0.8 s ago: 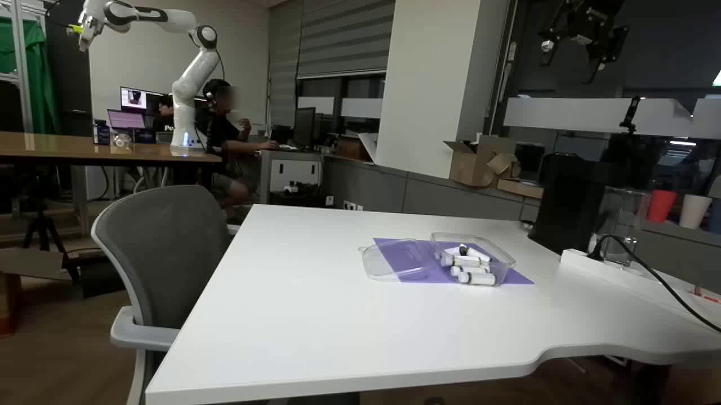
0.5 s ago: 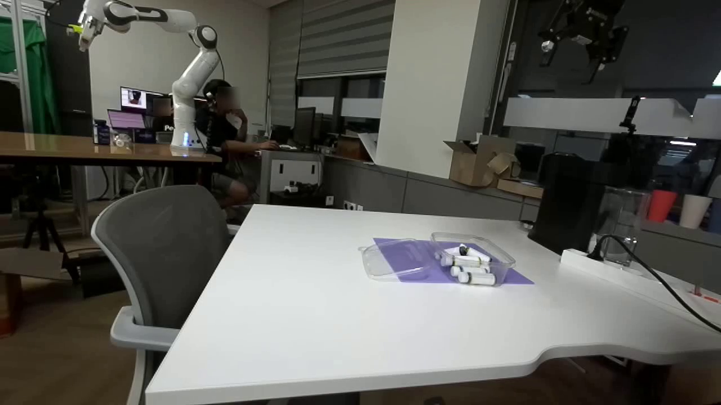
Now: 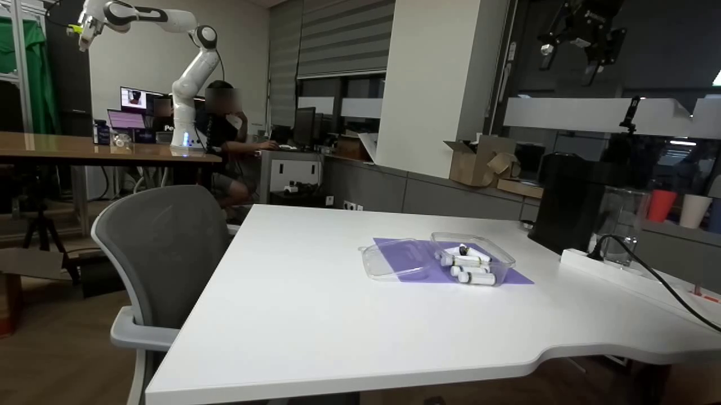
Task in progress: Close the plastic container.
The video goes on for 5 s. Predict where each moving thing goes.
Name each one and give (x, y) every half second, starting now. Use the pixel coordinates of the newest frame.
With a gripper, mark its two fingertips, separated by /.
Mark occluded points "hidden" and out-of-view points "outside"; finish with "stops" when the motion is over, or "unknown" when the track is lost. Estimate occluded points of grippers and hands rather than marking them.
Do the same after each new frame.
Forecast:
clear plastic container lid: (398, 259) (398, 259) (398, 259) (398, 259) (398, 259) (398, 259) (398, 259) (398, 259) (398, 259) (399, 250) (405, 235)
right gripper: (543, 68)/(587, 85) (515, 139)/(543, 144) (497, 193)/(508, 188) (492, 211)/(494, 203) (489, 213)/(489, 204) (477, 223)/(474, 213) (452, 245)/(450, 233) (432, 271)/(429, 260) (412, 286)/(408, 278) (400, 276)/(396, 271) (398, 254)/(394, 250)

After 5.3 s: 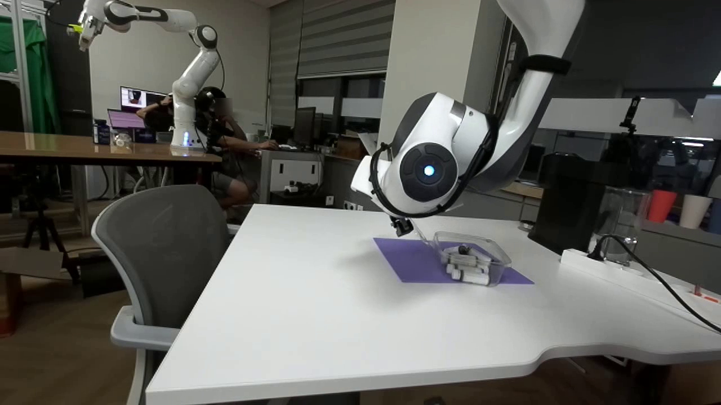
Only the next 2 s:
clear plastic container lid: (415, 224) (430, 216) (450, 222) (470, 245) (470, 245)
right gripper: (403, 235)/(400, 232) (425, 206)/(421, 204) (474, 204)/(470, 202) (533, 205)/(529, 203) (531, 186)/(527, 184)

